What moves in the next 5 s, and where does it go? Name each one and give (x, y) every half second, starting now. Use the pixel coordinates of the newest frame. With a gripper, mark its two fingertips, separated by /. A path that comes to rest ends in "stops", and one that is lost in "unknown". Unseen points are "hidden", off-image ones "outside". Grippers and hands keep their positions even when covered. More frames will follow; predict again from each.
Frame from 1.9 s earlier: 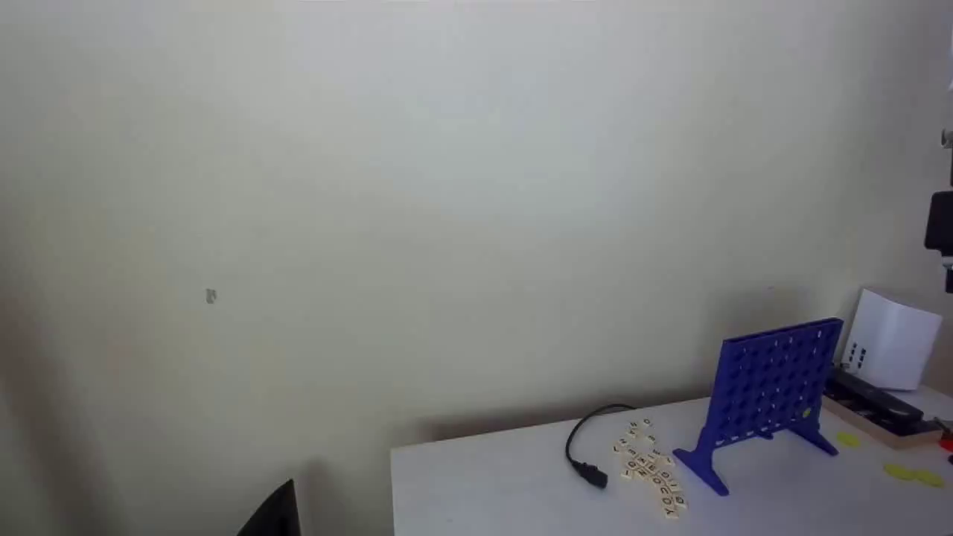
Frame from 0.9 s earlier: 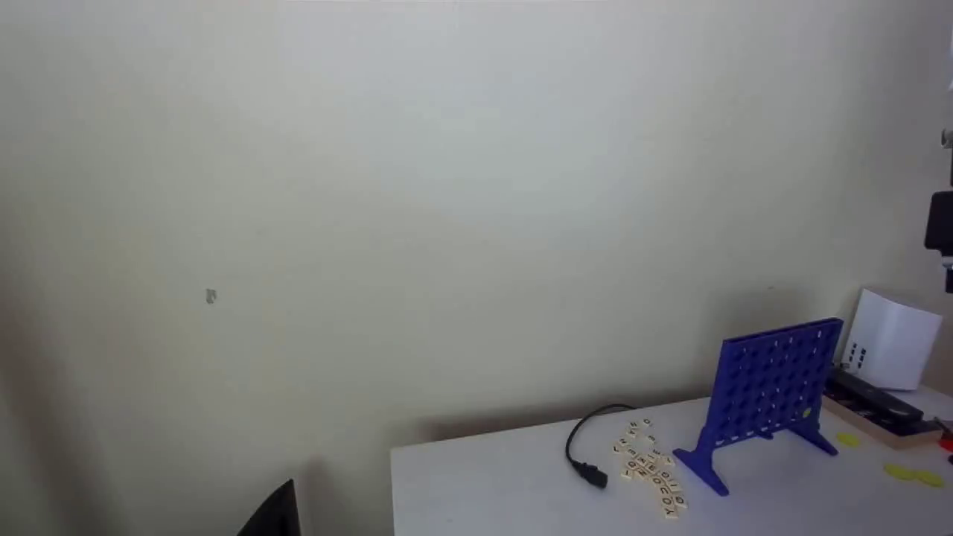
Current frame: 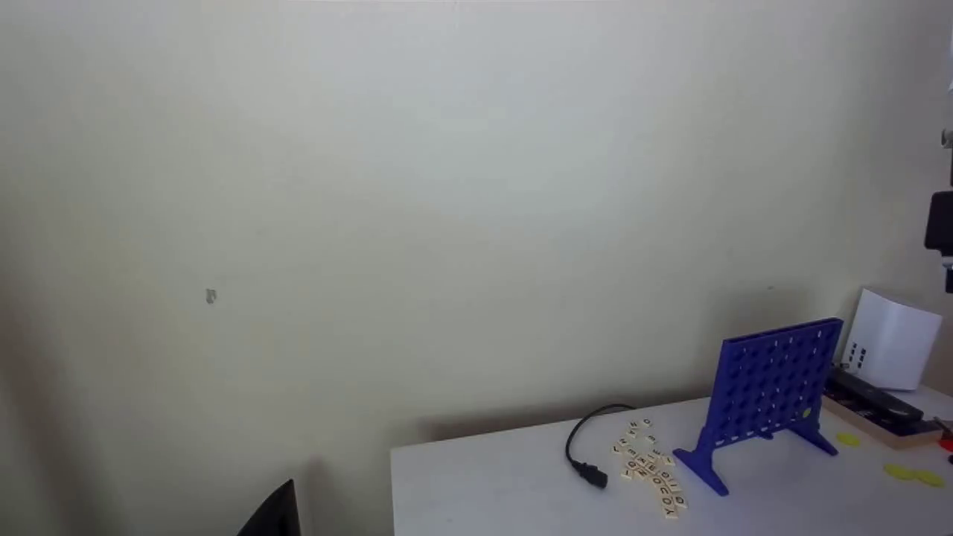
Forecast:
gripper: outside outside outside outside/(920, 304) outside/(922, 314) outside/(934, 328) outside/(935, 331) outside/(933, 333) outside/(915, 357) outside/(891, 368) (946, 390)/(881, 376)

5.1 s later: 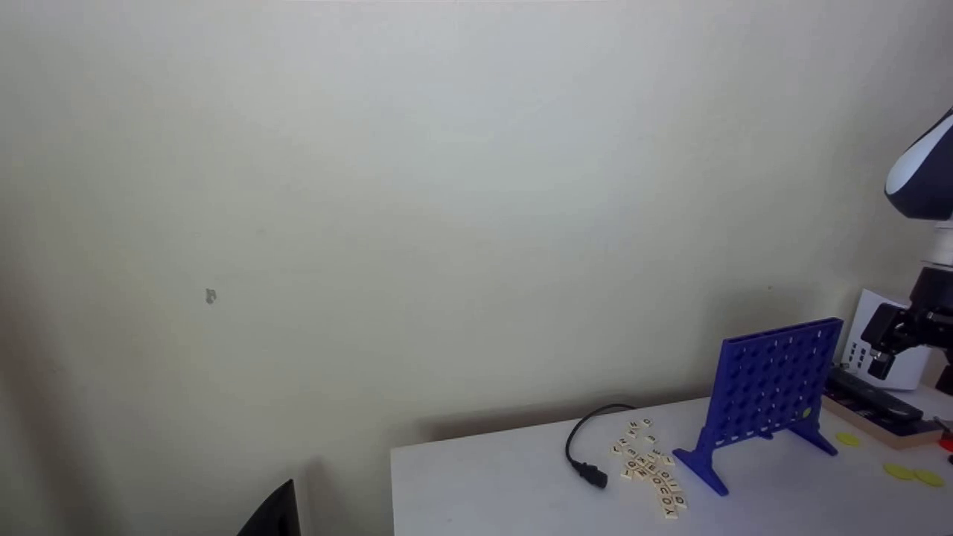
gripper: (945, 392)/(881, 379) (944, 394)/(880, 380) (939, 395)/(874, 382) (934, 408)/(872, 397) outside/(896, 423) (948, 420)/(888, 417) (947, 426)/(890, 427) outside/(908, 447) (943, 445)/(899, 454) (921, 447)/(882, 459) (911, 449)/(874, 462)

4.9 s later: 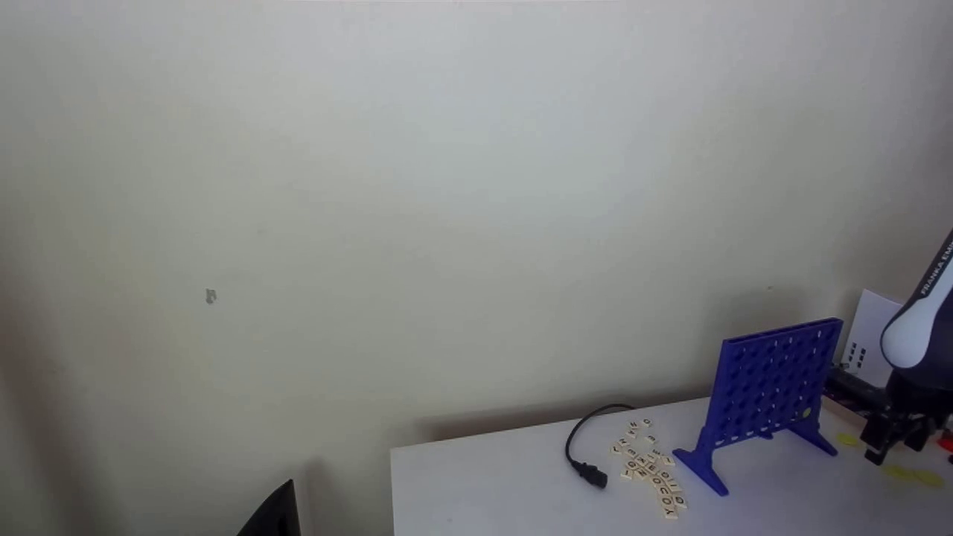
gripper: (911, 449)/(875, 462) (903, 449)/(869, 464) (896, 453)/(864, 469) (903, 453)/(872, 470) (901, 453)/(872, 470) (903, 453)/(873, 471) (904, 456)/(874, 475) (906, 463)/(877, 479) (899, 470)/(883, 479) stops

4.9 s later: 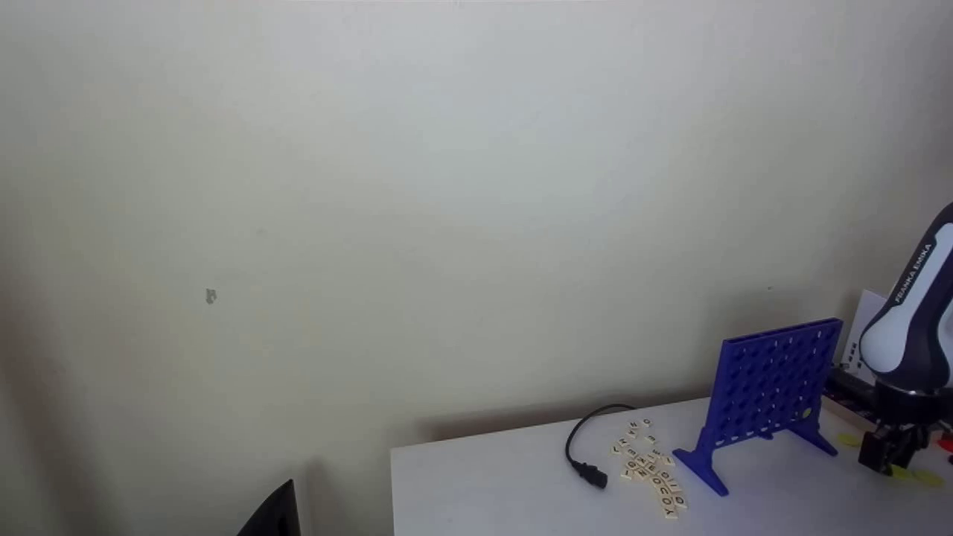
gripper: (896, 472)/(882, 480) (898, 465)/(883, 472) (915, 462)/(898, 468) (919, 455)/(887, 466) (912, 454)/(882, 466) (909, 458)/(881, 469) (904, 459)/(879, 469) (904, 462)/(881, 472) (903, 462)/(883, 472) (899, 463)/(883, 471) (895, 463)/(884, 469)

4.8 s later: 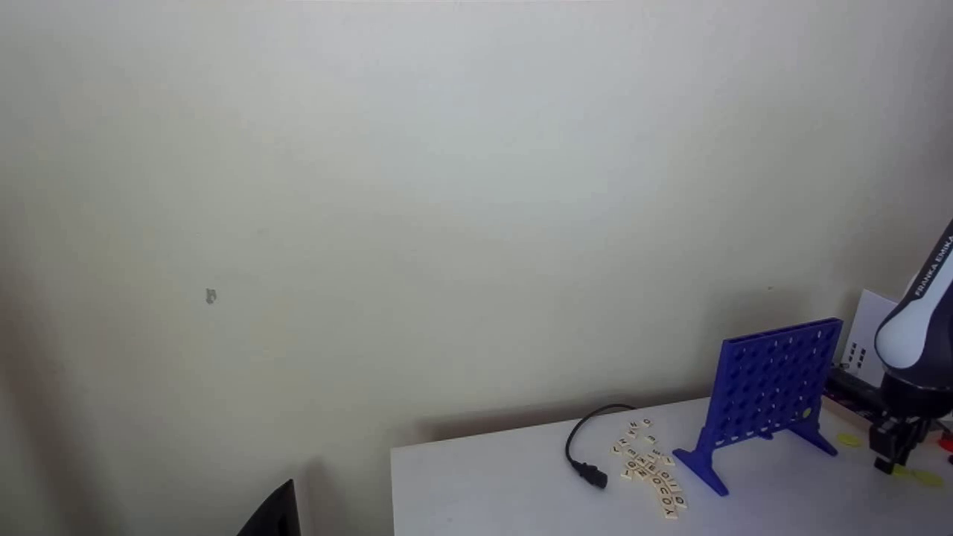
yellow game disc: (898, 471) (898, 471) (903, 469) (899, 459) (891, 446) (888, 434) (888, 420) (888, 405) (888, 390) (884, 376) (879, 363)
gripper: (896, 464)/(884, 470) (895, 463)/(884, 469) (904, 464)/(892, 469) (899, 453)/(887, 458) (890, 440)/(876, 443) (890, 430)/(874, 432) (891, 414)/(874, 415) (892, 400)/(875, 400) (890, 384)/(872, 384) (889, 371)/(871, 371) (883, 360)/(866, 360)

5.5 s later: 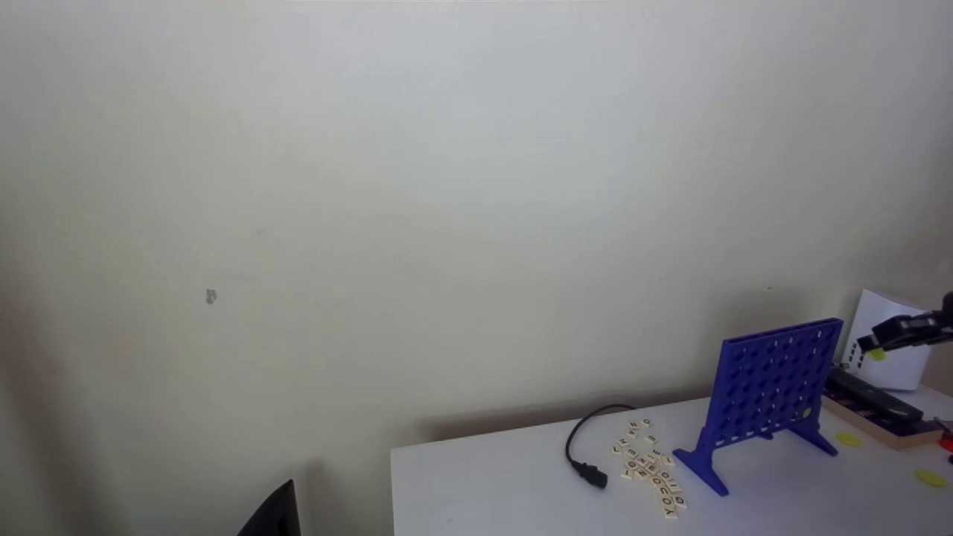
yellow game disc: (874, 351) (873, 339) (873, 326) (872, 325) (871, 325) (884, 319) (892, 307) (866, 301) (851, 305) (846, 308) (842, 309)
gripper: (877, 347)/(860, 347) (876, 337)/(860, 336) (874, 322)/(859, 321) (874, 319)/(859, 319) (873, 319)/(858, 319) (889, 314)/(874, 314) (895, 302)/(884, 304) (866, 296)/(857, 297) (852, 300)/(844, 301) (846, 303)/(839, 303) (841, 305)/(834, 305)

